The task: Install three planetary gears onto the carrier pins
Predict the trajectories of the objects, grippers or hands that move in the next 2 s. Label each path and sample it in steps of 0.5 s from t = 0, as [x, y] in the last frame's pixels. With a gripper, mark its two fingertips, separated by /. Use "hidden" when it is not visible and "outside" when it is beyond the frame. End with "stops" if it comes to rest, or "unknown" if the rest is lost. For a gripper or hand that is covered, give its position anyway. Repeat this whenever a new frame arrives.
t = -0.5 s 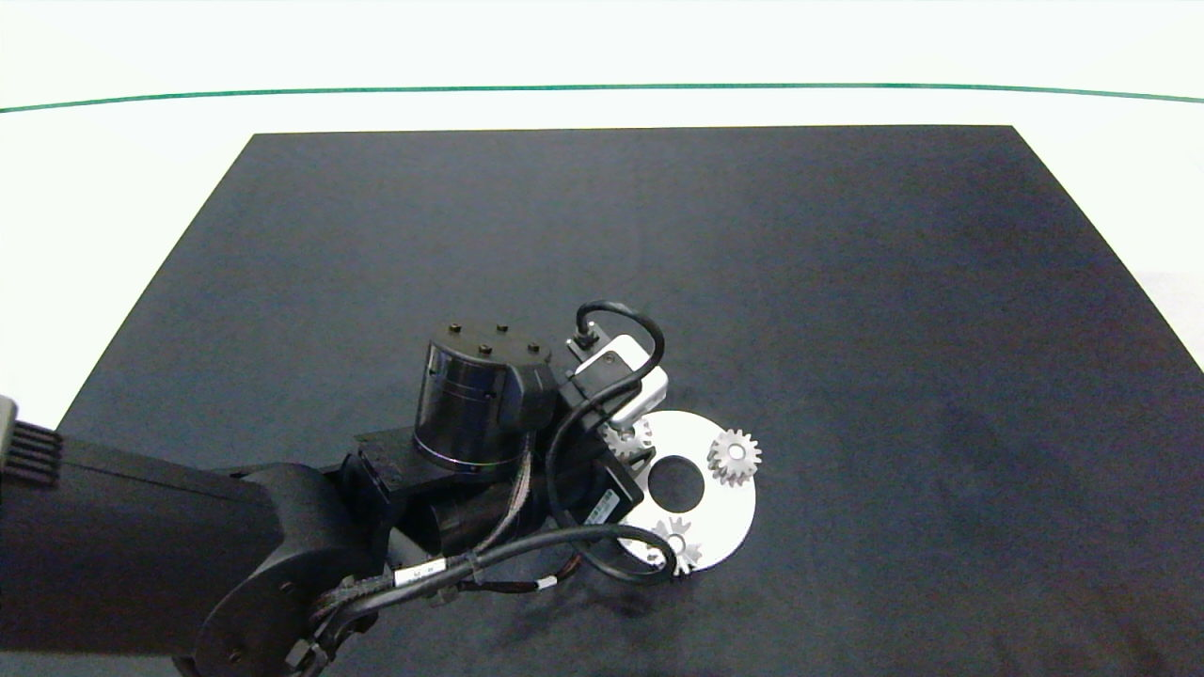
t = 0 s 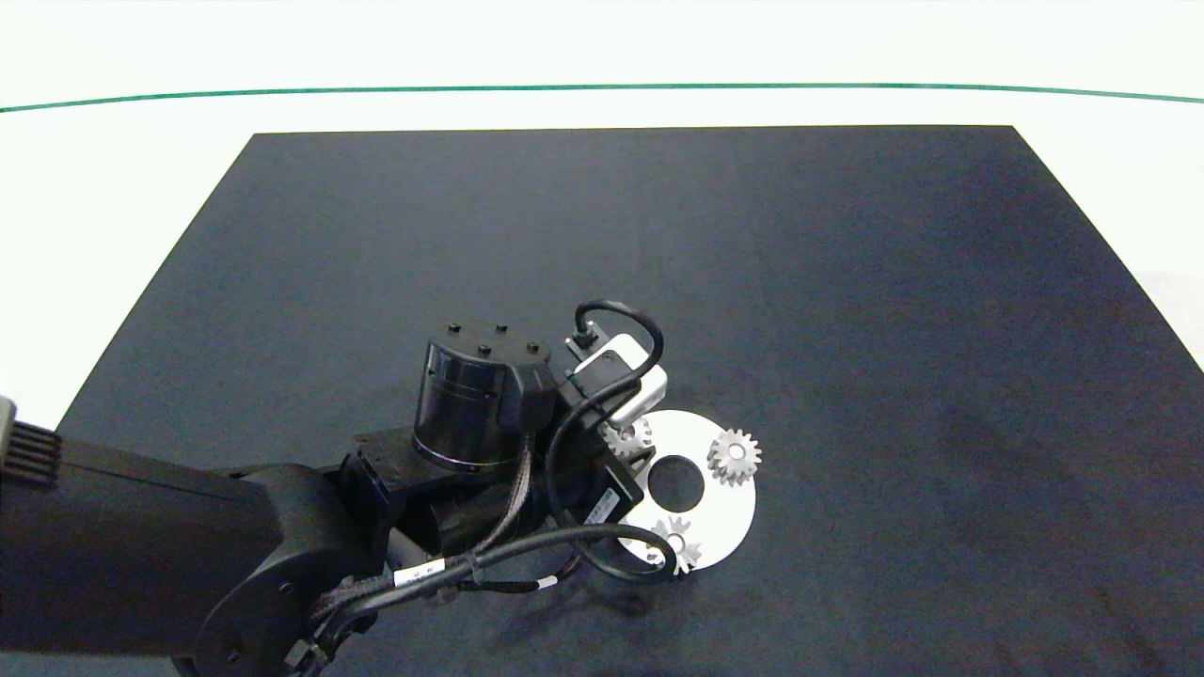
robot's left gripper: [627, 429]/[627, 429] [599, 393]/[664, 470] [597, 385]/[670, 470] [561, 359]/[637, 438] [331, 296]/[431, 350]

